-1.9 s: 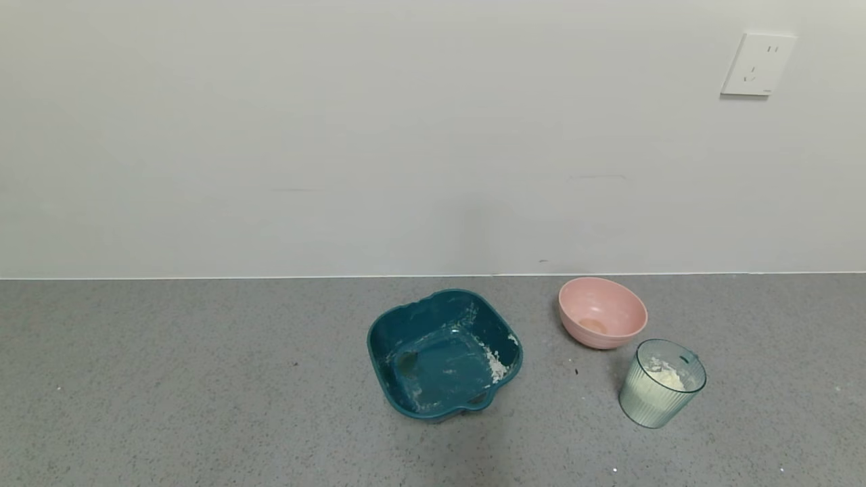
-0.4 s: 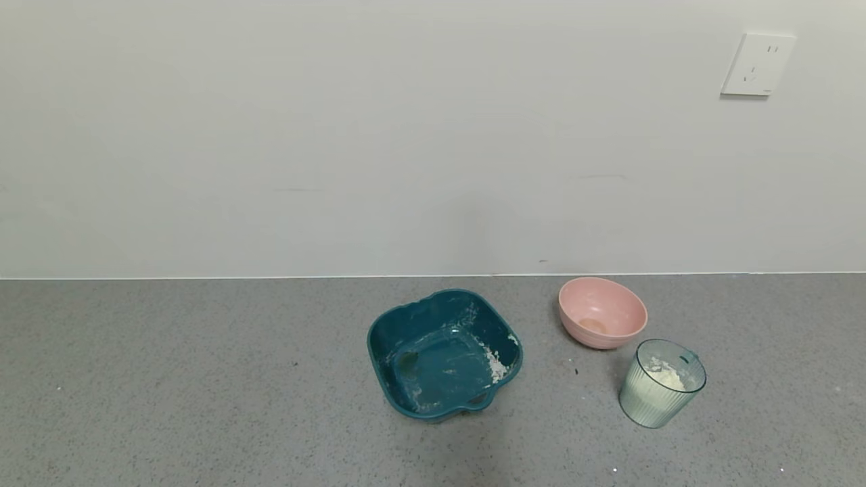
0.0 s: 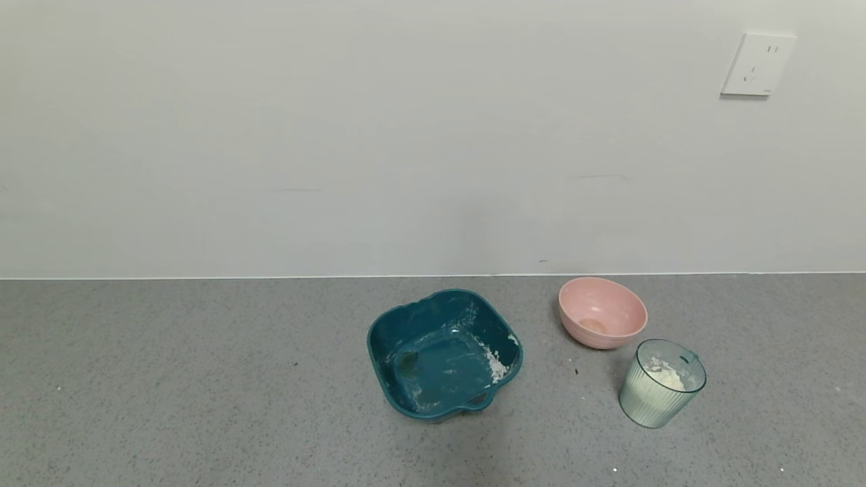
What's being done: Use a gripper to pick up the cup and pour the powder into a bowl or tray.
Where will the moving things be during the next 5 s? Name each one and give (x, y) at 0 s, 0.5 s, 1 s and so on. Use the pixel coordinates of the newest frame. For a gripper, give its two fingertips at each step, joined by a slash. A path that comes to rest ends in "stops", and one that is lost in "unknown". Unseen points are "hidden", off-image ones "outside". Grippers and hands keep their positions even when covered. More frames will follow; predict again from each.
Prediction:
robot's right gripper: outside outside outside (861, 462)/outside (737, 457)/(806, 438) (670, 440)/(731, 423) (639, 400)/(699, 389) (632, 392)/(690, 383) (626, 388)/(683, 379) (632, 398)/(675, 391) (632, 397)/(674, 390)

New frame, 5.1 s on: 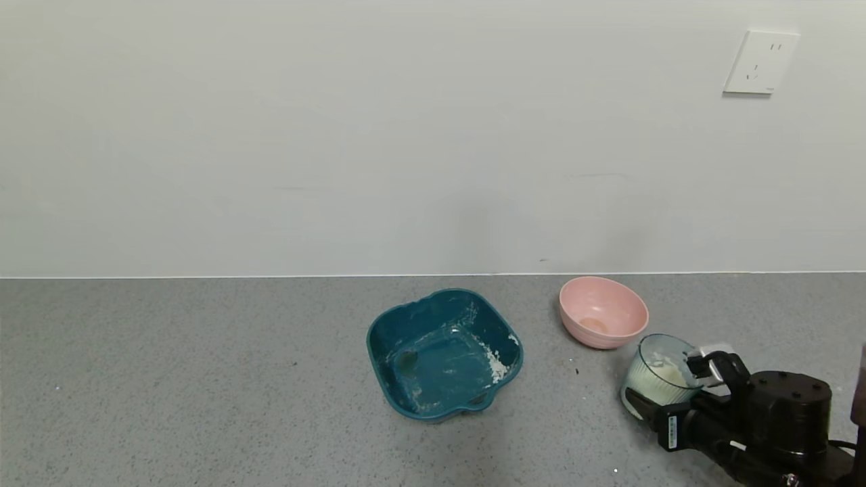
clear teal ribbed cup with white powder: (663, 379) (678, 357) (681, 342) (657, 303) (633, 264) (606, 236) (578, 236) (542, 238) (521, 253) (505, 267) (503, 277)
robot's right gripper: (634, 392)/(677, 385) (645, 372)/(690, 361) (647, 362)/(693, 349) (641, 305)/(689, 290) (618, 274)/(666, 253) (584, 265)/(628, 240) (571, 260)/(609, 227) (541, 268)/(567, 228) (528, 272)/(544, 228) (518, 292)/(525, 246) (525, 296)/(522, 251)

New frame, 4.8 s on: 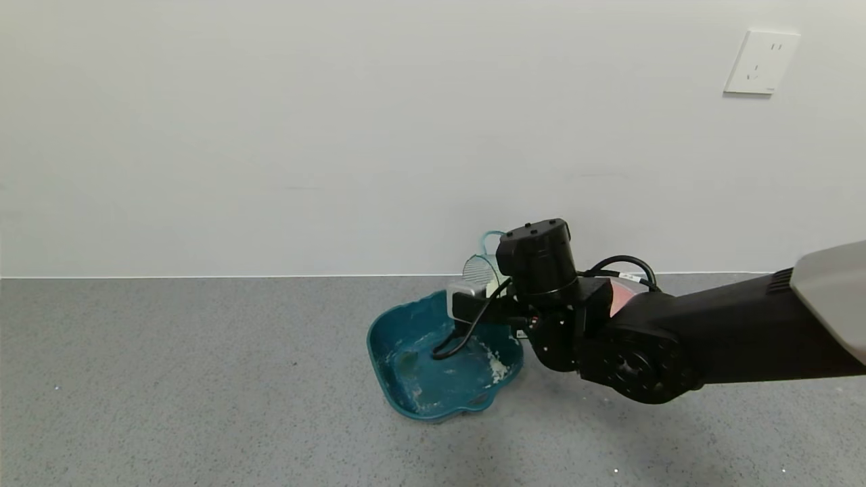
clear teal ribbed cup with white powder: (502, 276) (503, 280) (507, 288) (508, 296) (513, 299) (521, 295) (523, 285) (521, 269) (527, 264) (563, 248) (599, 260)
robot's right gripper: (522, 297)/(523, 252) (527, 293)/(518, 248) (533, 298)/(517, 256) (532, 306)/(512, 267) (534, 310)/(513, 272) (547, 306)/(526, 266) (541, 295)/(525, 254) (538, 282)/(530, 239) (544, 284)/(550, 240) (575, 274)/(598, 229) (602, 287)/(645, 251)

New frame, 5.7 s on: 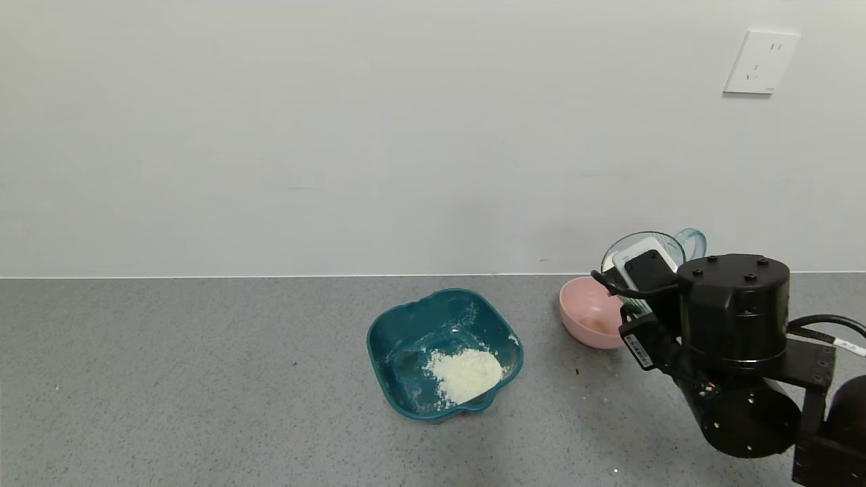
clear teal ribbed cup with white powder: (648, 276) (668, 301) (688, 326) (701, 352) (685, 380) (665, 398) (650, 398) (643, 396) stops
robot's right gripper: (634, 306)/(691, 280) (651, 309)/(718, 294) (657, 339)/(724, 332) (661, 372)/(726, 370) (651, 402)/(713, 399) (638, 419)/(696, 416) (624, 415)/(678, 414) (617, 412)/(670, 410) (613, 407)/(665, 406) (610, 406)/(662, 404) (605, 405)/(666, 402)

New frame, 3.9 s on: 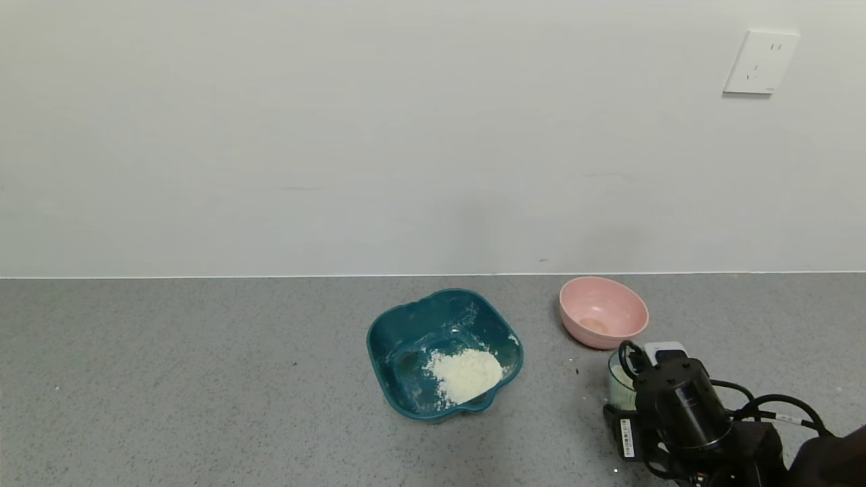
robot's right gripper: (614, 408)/(666, 406) (610, 406)/(662, 404) (606, 405)/(665, 402) (602, 406)/(668, 403) (609, 413)/(679, 408) (632, 418)/(708, 414) (668, 419)/(750, 417) (721, 426)/(811, 425) (772, 435)/(855, 423) (823, 459)/outside outside

